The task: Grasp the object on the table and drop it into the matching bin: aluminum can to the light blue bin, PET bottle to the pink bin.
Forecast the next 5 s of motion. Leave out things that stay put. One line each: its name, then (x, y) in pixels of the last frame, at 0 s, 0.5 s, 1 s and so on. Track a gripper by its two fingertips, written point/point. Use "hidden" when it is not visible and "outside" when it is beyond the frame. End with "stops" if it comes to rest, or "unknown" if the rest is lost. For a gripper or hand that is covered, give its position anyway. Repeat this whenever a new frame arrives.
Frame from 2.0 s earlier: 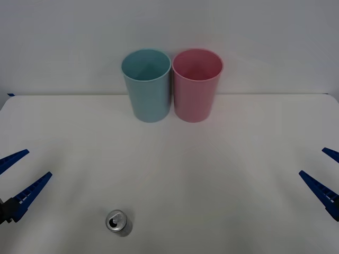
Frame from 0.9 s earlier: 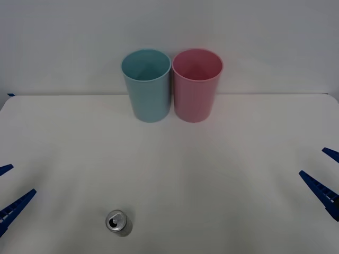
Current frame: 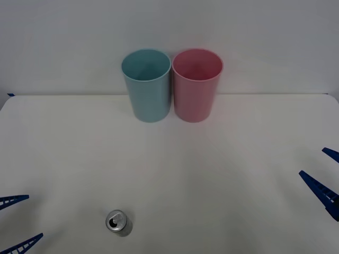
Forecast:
black aluminum soda can: (119, 223) (119, 223) (119, 223) (119, 223) (119, 223) (118, 222) (116, 221) (114, 219) (107, 214) (95, 196) (79, 166)
robot's left gripper: (40, 233)/(27, 198) (57, 251)/(49, 212) (75, 253)/(67, 214) (98, 250)/(89, 212) (116, 244)/(106, 208) (128, 240)/(117, 205) (128, 235)/(120, 207) (125, 221)/(124, 218) (118, 216)/(118, 213) (105, 195)/(104, 193) (91, 164)/(89, 162)

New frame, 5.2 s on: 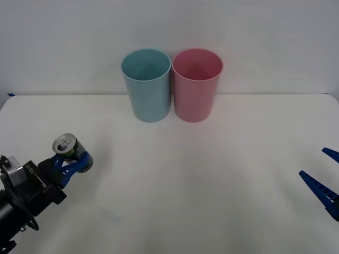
black aluminum soda can: (73, 153) (66, 110) (75, 74) (99, 47) (124, 31) (135, 29) (139, 40) hidden hidden hidden hidden
robot's left gripper: (84, 149)/(82, 148) (74, 107)/(72, 106) (83, 68)/(82, 67) (109, 44)/(108, 44) (133, 30)/(131, 29) (143, 28)/(142, 27) (152, 30)/(133, 23) (148, 31)/(123, 24) (128, 43)/(104, 34) (95, 77)/(71, 62) (61, 115)/(37, 93)

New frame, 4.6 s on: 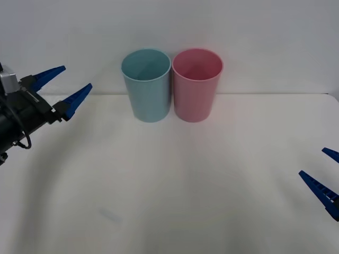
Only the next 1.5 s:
robot's left gripper: (88, 86)/(63, 69) (56, 120)/(32, 97) (31, 150)/(6, 124) (23, 170)/outside

